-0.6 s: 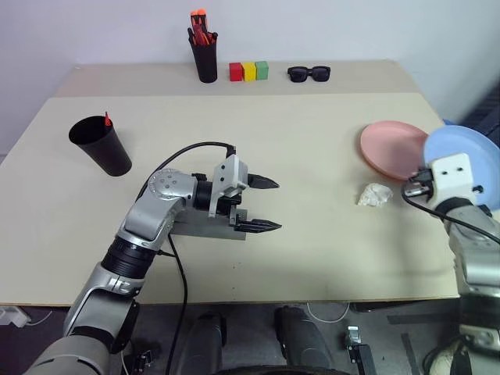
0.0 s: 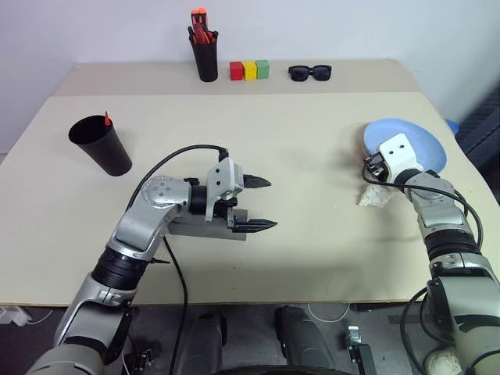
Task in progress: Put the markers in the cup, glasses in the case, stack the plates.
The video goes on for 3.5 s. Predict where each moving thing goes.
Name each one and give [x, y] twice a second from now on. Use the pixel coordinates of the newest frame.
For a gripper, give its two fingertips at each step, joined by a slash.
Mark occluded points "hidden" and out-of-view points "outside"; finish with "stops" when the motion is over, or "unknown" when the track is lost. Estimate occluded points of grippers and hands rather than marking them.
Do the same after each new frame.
crumpled white tissue: [375, 195] [372, 192] [368, 190] [367, 180] [390, 128] [372, 142] [375, 144] [378, 146]
left gripper: [272, 184]/[278, 223] [271, 185]/[278, 225] [271, 187]/[277, 226] [270, 187]/[276, 226] [270, 180]/[279, 218] [232, 139]/[255, 167] [177, 174]/[206, 196] [136, 209]/[167, 230]
right gripper: [384, 154]/[387, 148] [376, 167]/[380, 162] [367, 181]/[372, 177] [361, 184]/[367, 181] [385, 133]/[393, 130] [368, 127]/[407, 116] [363, 192]/[397, 176] [361, 248]/[392, 227]

